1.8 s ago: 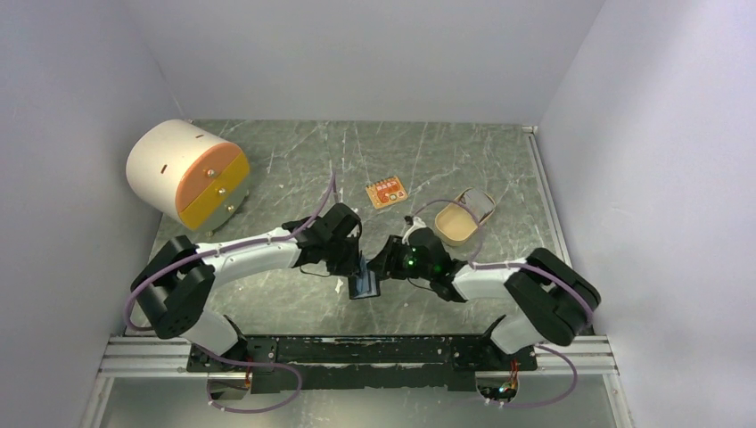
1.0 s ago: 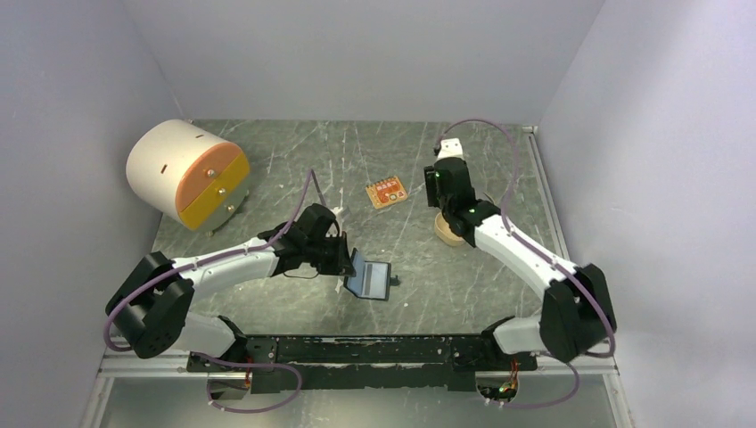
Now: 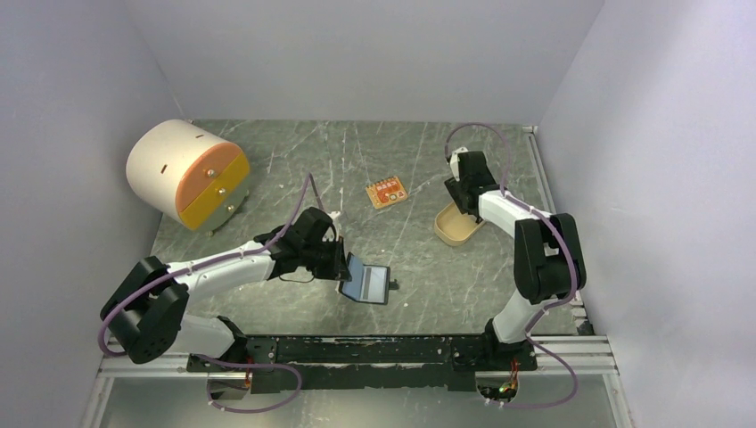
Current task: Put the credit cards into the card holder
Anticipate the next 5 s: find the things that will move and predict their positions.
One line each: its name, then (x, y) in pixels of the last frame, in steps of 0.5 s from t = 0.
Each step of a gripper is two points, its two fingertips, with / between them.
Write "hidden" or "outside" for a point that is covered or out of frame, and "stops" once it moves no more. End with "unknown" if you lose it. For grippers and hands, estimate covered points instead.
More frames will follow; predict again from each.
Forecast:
silver-white credit card: hidden hidden hidden hidden hidden (419, 193) (400, 221) (383, 251) (376, 269) stops
robot's left gripper: (350, 279)/(351, 279) (348, 280)/(350, 280) (347, 282)/(348, 282) (347, 282)/(348, 282) (345, 282)/(349, 282) (348, 278)/(348, 278) (358, 273)/(360, 272) (349, 277)/(356, 276) (344, 284)/(350, 283) (342, 287)/(347, 286) (341, 291)/(345, 290)
robot's right gripper: (470, 202)/(490, 192) (471, 204)/(489, 195) (476, 201)/(487, 195) (478, 196)/(481, 195) (468, 199)/(469, 198) (434, 183)/(435, 183) (397, 221)/(398, 221) (386, 258)/(386, 258) (379, 263)/(379, 263) stops

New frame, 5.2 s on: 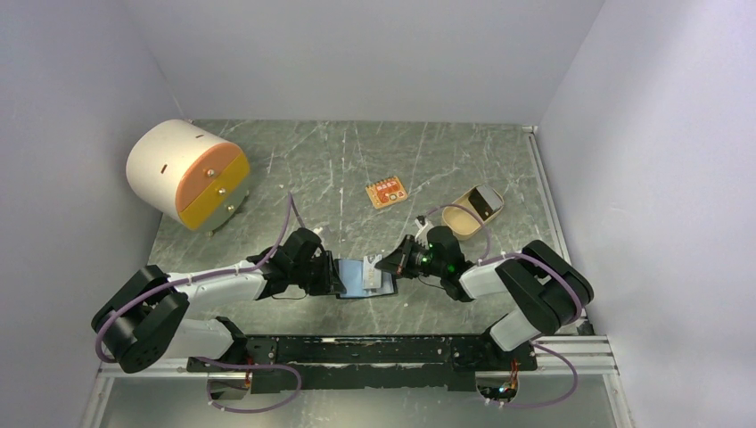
robot's right gripper: (376, 265)/(376, 265) (374, 268)/(374, 268) (373, 272)/(373, 273) (370, 272)/(370, 273) (373, 271)/(374, 271) (372, 273)/(373, 273) (368, 271)/(375, 273) (372, 271)/(380, 273) (364, 275)/(371, 277) (359, 278)/(365, 280) (360, 279)/(364, 281)

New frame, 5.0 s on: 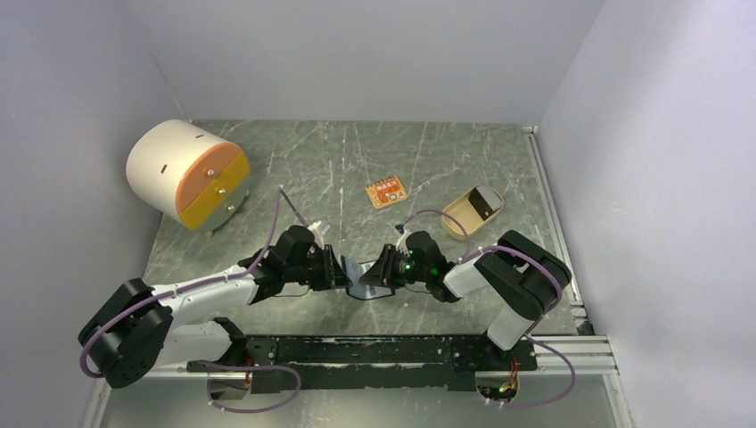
robot's left gripper: (349, 283)/(352, 283) (350, 282)/(350, 282) (352, 281)/(354, 281) (355, 280)/(355, 280) (357, 277)/(357, 277) (355, 274)/(355, 274) (354, 272)/(354, 272) (361, 274)/(361, 274) (344, 276)/(347, 276) (338, 281)/(343, 281) (341, 282)/(347, 282)
robot's right gripper: (360, 280)/(364, 281) (360, 279)/(365, 281) (360, 279)/(364, 281) (360, 279)/(364, 281) (366, 273)/(373, 274) (365, 271)/(373, 272) (371, 260)/(378, 260) (378, 265)/(386, 266) (406, 196)/(422, 195) (463, 202)/(483, 196) (472, 201)/(493, 193)

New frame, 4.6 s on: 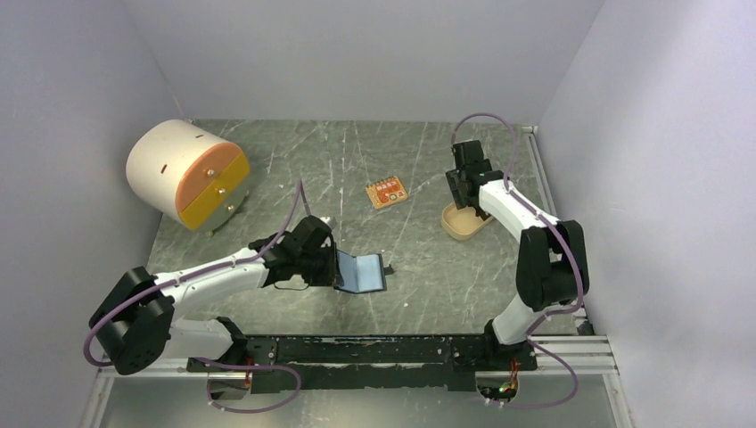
black credit card: hidden hidden (480, 203) (480, 203) (481, 203) (481, 202) (478, 198) (469, 193) (448, 199) (392, 247) (381, 258)
robot's left gripper: (338, 283)/(343, 282) (342, 282)/(347, 281) (346, 282)/(349, 282) (349, 285)/(351, 285) (349, 286)/(351, 286) (349, 286)/(352, 286) (350, 286)/(353, 286) (344, 280)/(350, 280) (351, 279)/(351, 279) (356, 279)/(360, 278) (347, 284)/(353, 282)
robot's right gripper: (468, 201)/(489, 195) (475, 202)/(496, 193) (475, 204)/(495, 195) (481, 206)/(496, 198) (484, 204)/(496, 199) (486, 201)/(495, 197) (487, 200)/(489, 199) (484, 195)/(485, 195) (455, 200)/(455, 200) (398, 249)/(398, 249) (380, 266)/(380, 266)

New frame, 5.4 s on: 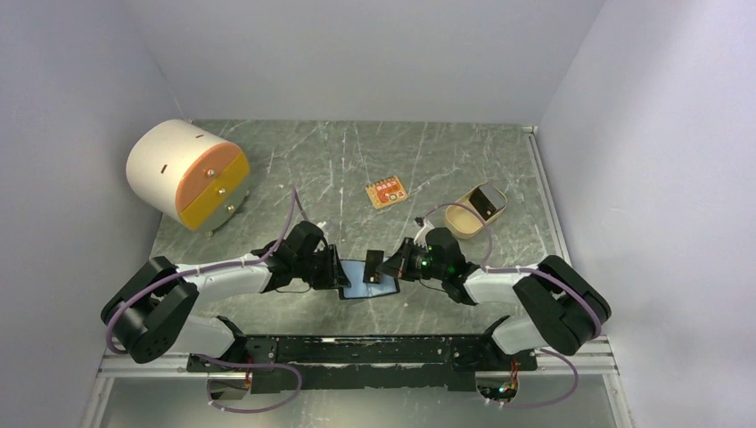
black credit card: (373, 266) (372, 271) (373, 274) (370, 274) stops
robot's right gripper: (378, 269)/(378, 269) (377, 275)/(377, 275) (378, 274)/(378, 274) (375, 276)/(375, 276) (375, 283)/(376, 283) (370, 282)/(372, 283) (372, 279)/(378, 280) (375, 279)/(379, 280) (376, 275)/(377, 275) (373, 277)/(374, 277) (371, 279)/(376, 280)

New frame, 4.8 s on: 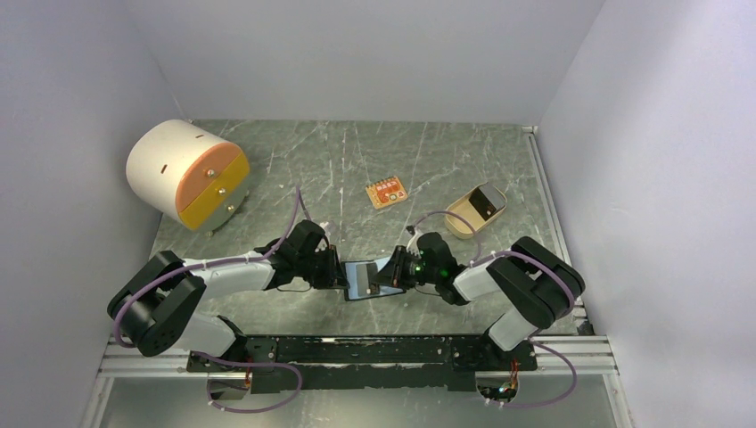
black card holder with blue sleeves: (374, 278) (377, 279) (377, 279) (379, 279) (382, 279) (385, 278) (386, 278) (389, 278) (393, 278) (393, 278) (382, 277)
robot's left gripper: (346, 286)/(349, 285) (347, 285)/(350, 284) (348, 285)/(353, 283) (345, 286)/(353, 283) (352, 280)/(359, 278) (359, 275)/(362, 274) (363, 271)/(363, 271) (364, 275)/(366, 274) (368, 273)/(371, 272) (370, 273)/(370, 273) (360, 272)/(361, 272)
robot's right gripper: (372, 280)/(374, 281) (376, 278)/(382, 279) (372, 278)/(380, 279) (373, 276)/(382, 277) (371, 277)/(378, 278) (372, 278)/(379, 278) (372, 278)/(379, 279) (380, 273)/(390, 273) (389, 273)/(400, 273) (387, 275)/(394, 275) (375, 279)/(380, 279)

